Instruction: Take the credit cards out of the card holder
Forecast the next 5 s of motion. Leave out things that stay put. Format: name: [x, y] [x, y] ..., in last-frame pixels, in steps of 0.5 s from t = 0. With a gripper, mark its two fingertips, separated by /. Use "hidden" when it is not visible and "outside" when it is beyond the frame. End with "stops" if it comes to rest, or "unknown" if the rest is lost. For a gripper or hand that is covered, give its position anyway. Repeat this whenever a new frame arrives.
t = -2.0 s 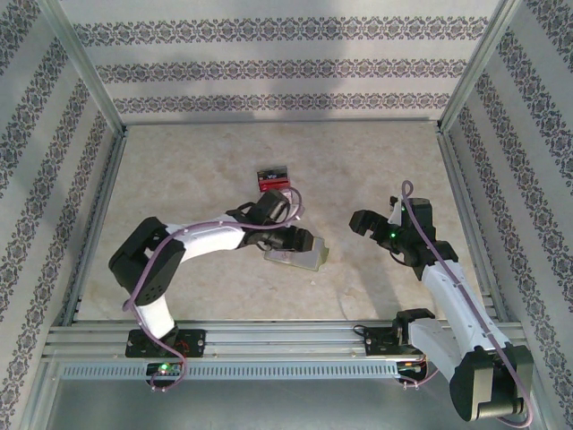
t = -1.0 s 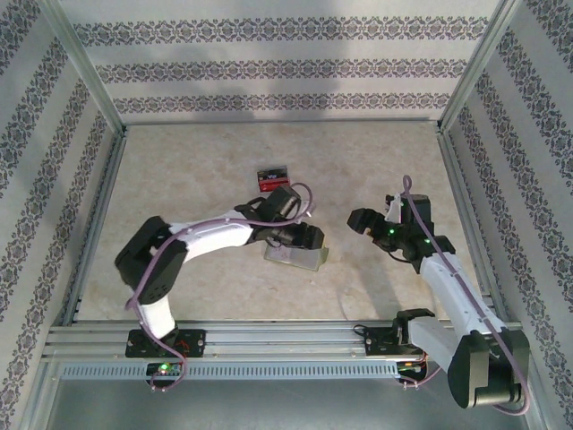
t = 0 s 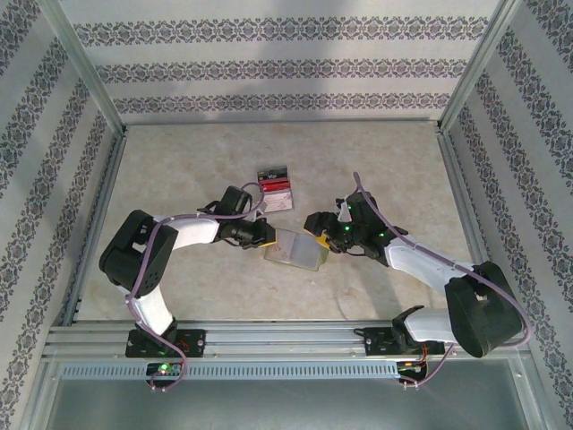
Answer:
robot's right gripper: [304, 227]/[315, 238] [299, 233]/[312, 243] [291, 239]/[303, 248] [284, 241]/[295, 249] [281, 241]/[291, 249] [280, 241]/[289, 248] [281, 240]/[288, 247] [279, 240]/[286, 246] [283, 238]/[287, 243] [286, 243]/[289, 246] [290, 245]/[292, 247]

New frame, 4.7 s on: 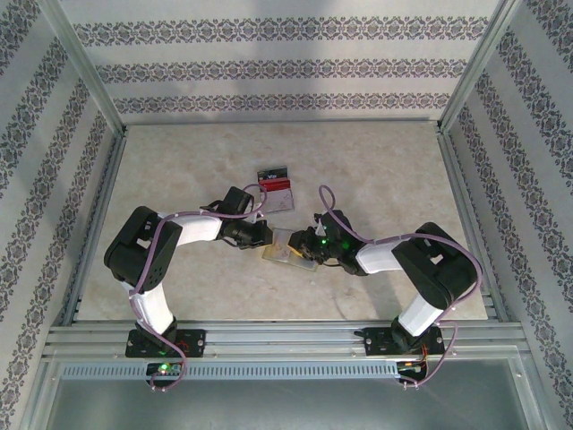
white and pink credit card: [286, 246] [289, 247] [292, 248] [295, 248] [305, 245] [307, 229] [303, 218] [299, 219] [291, 226] [286, 229] [287, 231]
robot's left gripper: [271, 243]/[273, 243] [271, 243]/[273, 243] [271, 243]/[273, 243] [270, 238]/[276, 236] [257, 214]/[266, 212] [247, 203]/[256, 203] [248, 201]/[256, 208] [250, 201]/[256, 226] [270, 212]/[270, 237] [283, 226]/[282, 238] [285, 229]/[285, 230]
robot's right gripper: [287, 243]/[290, 246] [290, 245]/[292, 247] [295, 247]/[296, 248] [300, 248]/[300, 248] [311, 246]/[311, 246] [314, 233]/[314, 233] [311, 218]/[311, 218] [307, 217]/[307, 217] [300, 227]/[300, 227] stops

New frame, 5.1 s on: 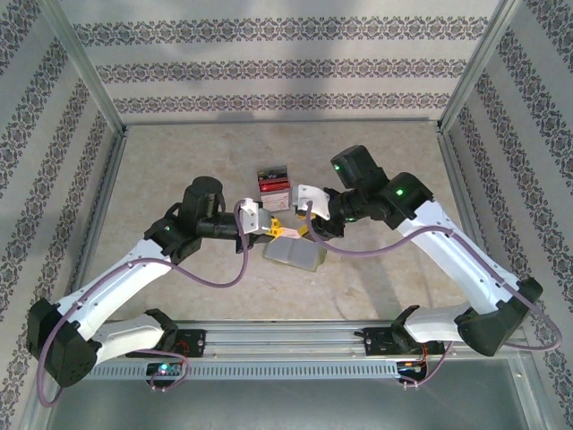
white and pink credit card: [287, 232] [293, 226] [293, 220] [292, 222] [291, 223] [287, 222] [278, 198] stops
robot's left gripper: [284, 231]/[284, 231] [281, 226]/[281, 227] [282, 221]/[282, 222] [282, 222]/[282, 223] [282, 223]/[283, 224] [265, 212]/[274, 240] [228, 222]/[246, 248] [227, 227]/[246, 254] [218, 226]/[243, 252] stops
robot's right gripper: [300, 232]/[300, 219] [307, 238]/[310, 198] [297, 240]/[297, 212] [293, 228]/[293, 219] [292, 223]/[292, 223] [292, 221]/[292, 221] [285, 198]/[285, 198] [274, 192]/[274, 192] stops

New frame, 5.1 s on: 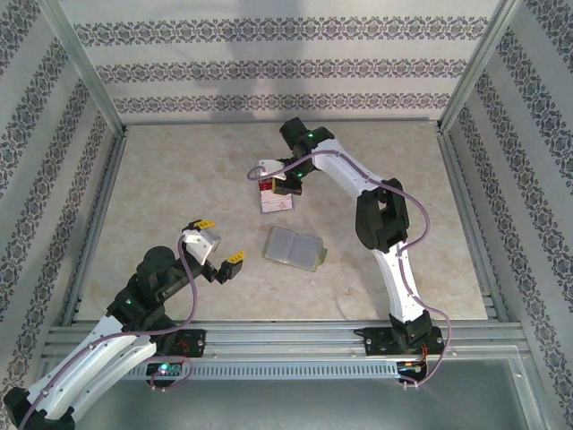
robot's left gripper: [217, 226]/[243, 252] [217, 226]/[243, 252] [218, 227]/[244, 252] [218, 227]/[244, 252] [218, 227]/[244, 252] [220, 226]/[246, 249] [221, 219]/[249, 237] [217, 216]/[245, 222] [229, 225]/[248, 221] [252, 233]/[265, 227] [263, 239]/[273, 234]
robot's right gripper: [276, 192]/[276, 192] [275, 192]/[275, 192] [276, 195]/[276, 194] [276, 196]/[276, 192] [275, 192]/[275, 187] [283, 164]/[286, 159] [321, 200]/[334, 193] [350, 216]/[378, 220] [345, 235]/[369, 246] [342, 235]/[364, 247] [341, 235]/[363, 247]

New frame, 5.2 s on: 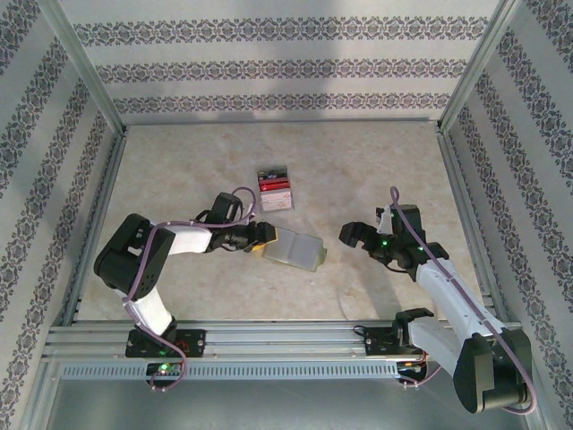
olive green card holder: [294, 248] [298, 248] [307, 250] stops
robot's left gripper: [268, 243]/[278, 238] [285, 241]/[294, 237] [308, 239]/[319, 237] [308, 247]/[317, 245] [303, 250]/[310, 250] [302, 252]/[307, 252] [303, 253]/[308, 252] [303, 253]/[308, 253] [302, 252]/[308, 251] [275, 233]/[287, 233] [223, 225]/[247, 224]
robot's right gripper: [341, 235]/[363, 247] [341, 235]/[363, 247] [341, 236]/[362, 248] [339, 240]/[354, 251] [335, 244]/[347, 254] [324, 246]/[335, 254] [323, 248]/[332, 253] [323, 252]/[330, 256] [324, 251]/[331, 254] [331, 238]/[339, 243] [349, 228]/[362, 236]

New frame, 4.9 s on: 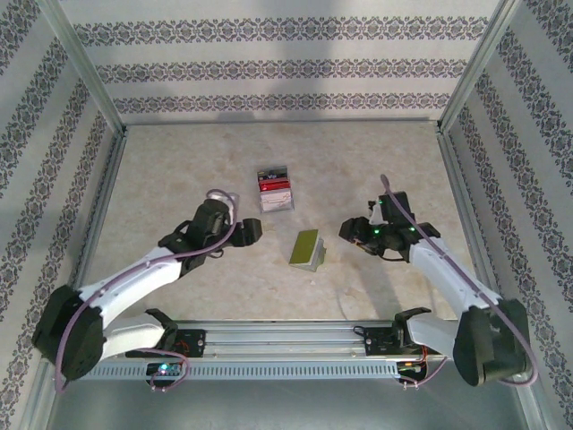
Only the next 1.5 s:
robot's left gripper: [239, 227]/[259, 226] [169, 220]/[200, 213] [144, 226]/[176, 217] [152, 214]/[183, 209]
robot's right gripper: [341, 234]/[353, 241] [373, 214]/[400, 225] [381, 209]/[412, 214] [370, 200]/[400, 200]

